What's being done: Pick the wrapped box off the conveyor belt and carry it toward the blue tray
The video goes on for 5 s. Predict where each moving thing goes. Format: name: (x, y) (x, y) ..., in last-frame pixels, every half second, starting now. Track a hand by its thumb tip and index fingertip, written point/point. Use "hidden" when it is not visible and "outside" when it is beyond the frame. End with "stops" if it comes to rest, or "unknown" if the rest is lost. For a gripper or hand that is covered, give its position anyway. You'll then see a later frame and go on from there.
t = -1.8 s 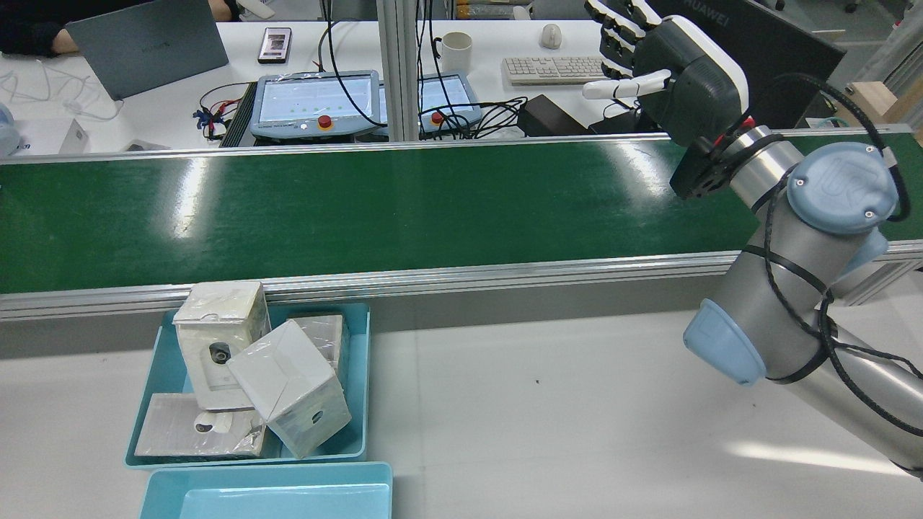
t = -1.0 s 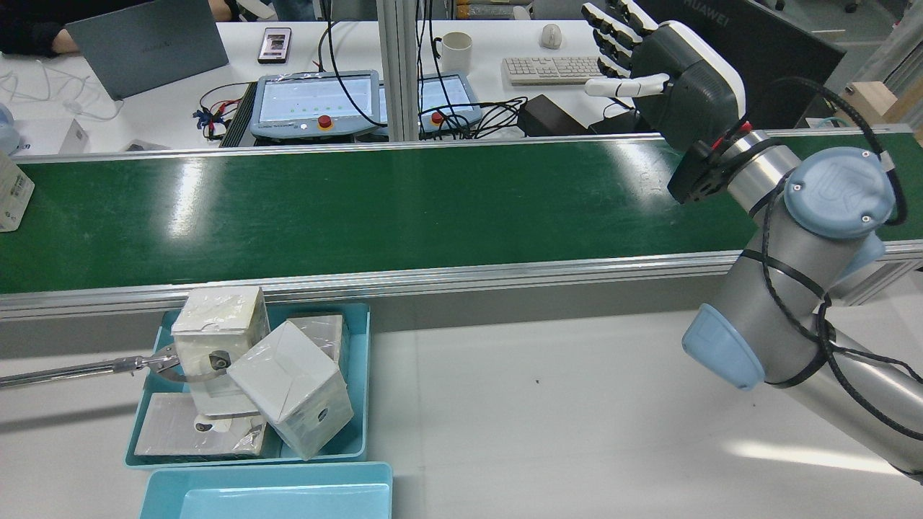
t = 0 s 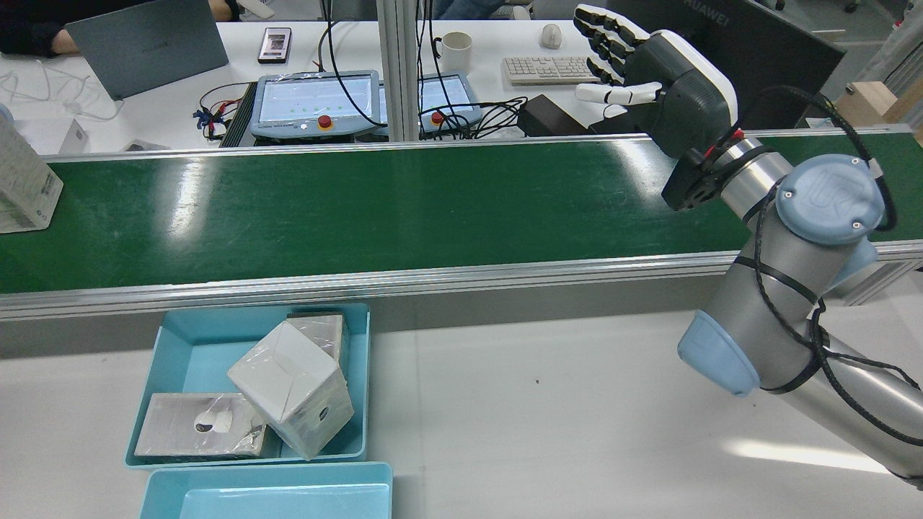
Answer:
tall plastic-wrapped box: (3, 167) (35, 164) (48, 163) (66, 161) (88, 161) (114, 160) (129, 159) (145, 159) (176, 157) (207, 156) (230, 155)
plain white wrapped box: (291, 389) (291, 389) (323, 382) (0, 407) hidden hidden hidden hidden hidden hidden hidden
grey wrapped box: (206, 425) (206, 425) (206, 425) (206, 425) (206, 425) (206, 425) (206, 425) (206, 425) (210, 422) (93, 413) hidden
five-fingered robot hand: (577, 92)/(575, 13) (573, 98)/(571, 19) (564, 111)/(564, 30) (548, 125)/(546, 46) (534, 136)/(531, 57) (523, 143)/(520, 66) (517, 142)/(514, 66) (519, 140)/(516, 64) (539, 132)/(542, 42) (553, 121)/(559, 23) (552, 110)/(559, 22)

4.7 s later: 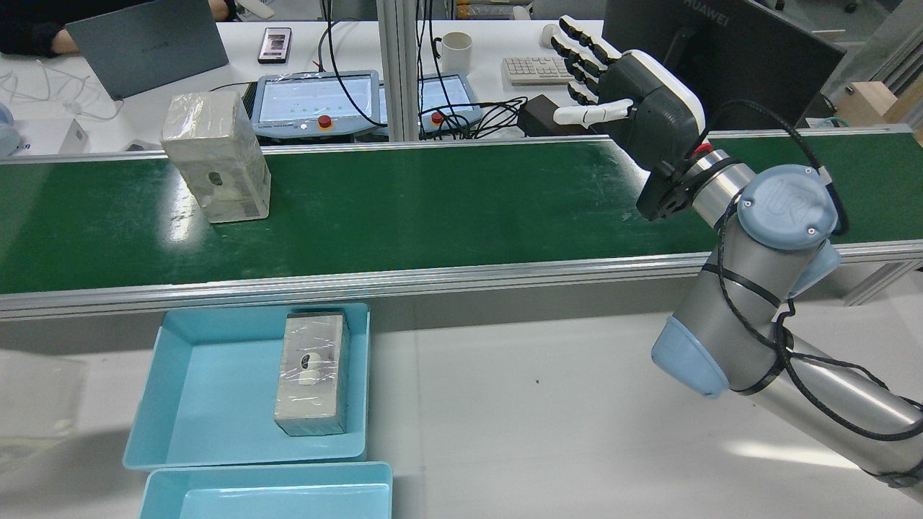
tall plastic-wrapped box: (216, 156) (239, 154) (260, 153) (280, 153) (304, 151) (334, 150) (352, 149) (371, 148) (393, 148) (416, 148) (438, 147)
five-fingered robot hand: (554, 117)/(561, 20) (551, 105)/(558, 23) (551, 128)/(557, 27) (551, 126)/(557, 29) (553, 123)/(558, 29) (555, 121)/(562, 27) (546, 123)/(551, 25) (538, 125)/(539, 23) (558, 117)/(558, 20) (578, 109)/(577, 16) (598, 101)/(596, 13)

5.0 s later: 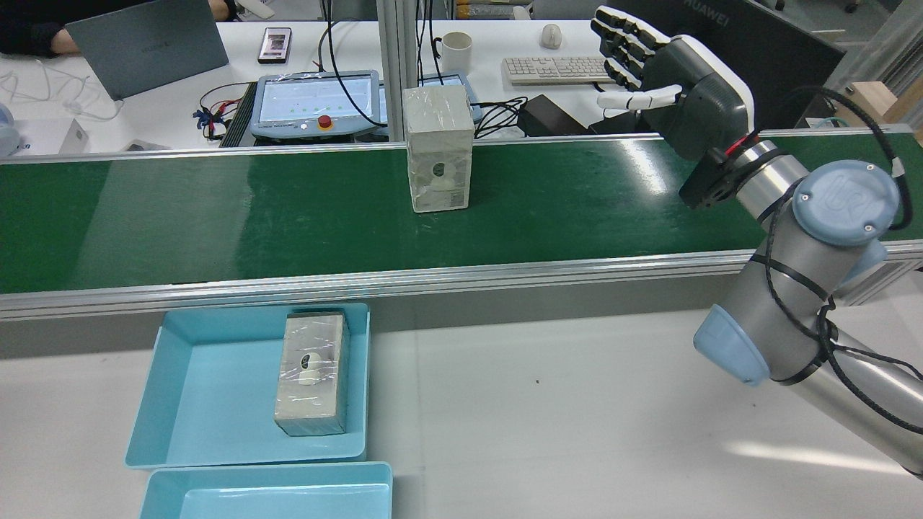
tall plastic-wrapped box: (438, 147) (463, 146) (488, 146) (507, 145) (517, 144) (490, 142) (453, 140) (417, 137) (353, 223) (282, 332) (284, 343)
five-fingered robot hand: (598, 101)/(596, 13) (566, 123)/(567, 35) (533, 145)/(538, 56) (521, 152)/(526, 64) (517, 149)/(522, 65) (488, 142)/(487, 61) (453, 133)/(445, 55) (418, 124)/(404, 50) (349, 200)/(358, 132) (271, 296)/(311, 236) (271, 306)/(319, 250)

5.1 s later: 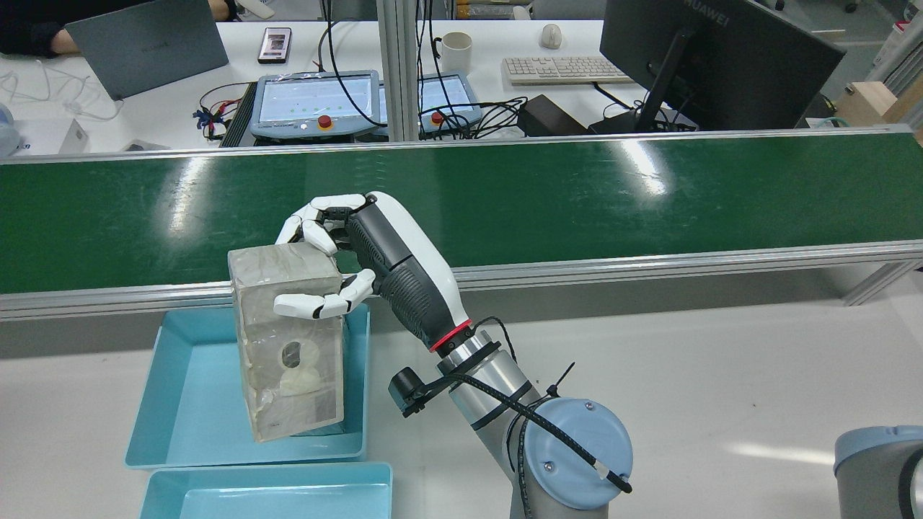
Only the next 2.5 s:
tall plastic-wrapped box: (288, 340) (280, 358) (273, 366) (284, 340) (251, 342) (226, 383)
five-fingered robot hand: (275, 304)/(323, 248) (265, 329)/(313, 264) (251, 369)/(242, 239) (234, 354)/(246, 200) (254, 346)/(258, 181) (325, 259)/(319, 99)

